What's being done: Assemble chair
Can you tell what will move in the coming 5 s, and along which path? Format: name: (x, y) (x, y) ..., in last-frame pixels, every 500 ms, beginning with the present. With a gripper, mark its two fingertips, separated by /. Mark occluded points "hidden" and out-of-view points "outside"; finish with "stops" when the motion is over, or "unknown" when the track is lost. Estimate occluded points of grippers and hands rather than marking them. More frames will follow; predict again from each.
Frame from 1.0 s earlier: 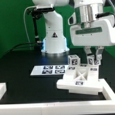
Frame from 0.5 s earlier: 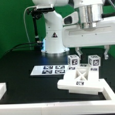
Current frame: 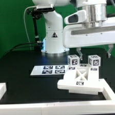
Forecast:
white tagged cube nut: (94, 61) (94, 61) (96, 61) (97, 61) (97, 61) (97, 61) (97, 61) (98, 61) stops
white chair assembly: (82, 78) (82, 78) (85, 78) (90, 78) (91, 78) (90, 78) (90, 78) (91, 78) (92, 78) stops
gripper: (85, 60)/(105, 58) (88, 60)/(104, 58) (92, 59)/(101, 59) (94, 59)/(101, 59) (95, 59)/(100, 59) (92, 59)/(104, 60) (90, 61)/(109, 60) (89, 61)/(108, 59) (93, 62)/(104, 61) (95, 61)/(104, 61) (95, 61)/(102, 62)

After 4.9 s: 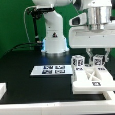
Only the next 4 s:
white tagged cube nut: (98, 60) (98, 61) (98, 61) (98, 61) (98, 61) (100, 61) (97, 61) (94, 61) (94, 61)
white chair assembly: (93, 78) (92, 78) (92, 78) (92, 78) (92, 78) (93, 77) (85, 77) (82, 77) (82, 77)
gripper: (95, 61)/(103, 61) (95, 61)/(101, 62) (95, 61)/(101, 62) (91, 61)/(110, 62) (90, 62)/(110, 60) (95, 62)/(107, 61) (93, 62)/(101, 62) (89, 62)/(101, 63) (85, 59)/(105, 59)

